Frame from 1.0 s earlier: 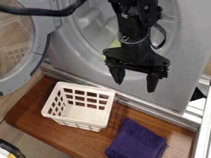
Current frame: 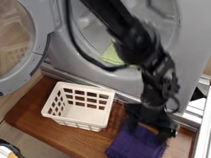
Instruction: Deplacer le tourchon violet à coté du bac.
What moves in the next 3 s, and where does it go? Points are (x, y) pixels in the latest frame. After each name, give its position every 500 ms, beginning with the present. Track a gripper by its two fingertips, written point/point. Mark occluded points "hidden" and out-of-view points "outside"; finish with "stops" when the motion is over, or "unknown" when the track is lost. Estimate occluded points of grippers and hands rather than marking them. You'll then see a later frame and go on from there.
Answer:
purple towel: (137, 144) (137, 144) (136, 145) (123, 137) (110, 129) (108, 127) (107, 126)
white plastic basket: (79, 106) (79, 106) (79, 106) (73, 103) (64, 100) (62, 99) (61, 99)
black robot gripper: (132, 133)/(161, 144) (129, 139)/(156, 151) (126, 146)/(150, 157) (114, 136)/(137, 144) (102, 127)/(125, 133) (99, 126)/(122, 132) (110, 109)/(135, 117)

